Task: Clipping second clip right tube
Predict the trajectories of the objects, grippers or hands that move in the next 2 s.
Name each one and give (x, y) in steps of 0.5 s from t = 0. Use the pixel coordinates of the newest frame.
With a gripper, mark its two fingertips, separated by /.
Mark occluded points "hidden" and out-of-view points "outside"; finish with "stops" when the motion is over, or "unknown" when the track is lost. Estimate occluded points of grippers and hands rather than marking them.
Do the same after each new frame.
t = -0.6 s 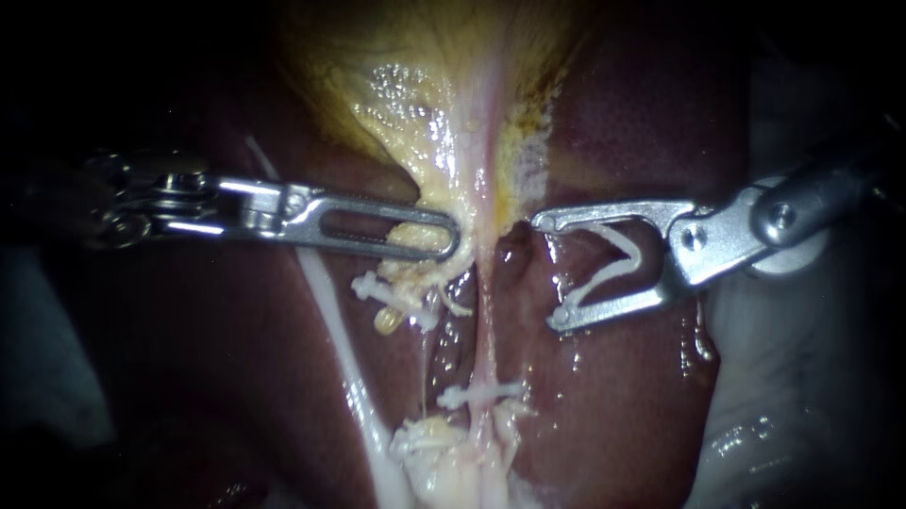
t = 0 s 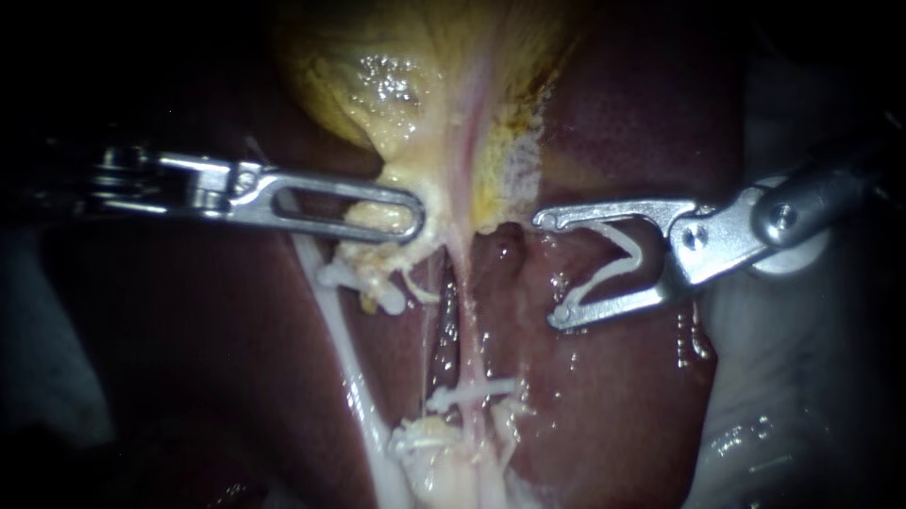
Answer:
white surgical clip: (602, 269) (579, 288) (511, 349) (459, 381) (449, 374)
left gripper: (425, 218)/(420, 225) (402, 208)/(398, 215) stops
right gripper: (537, 219)/(552, 321) (519, 243)/(527, 341) (465, 317)/(460, 396) (417, 356)/(413, 417) (404, 367)/(403, 390)

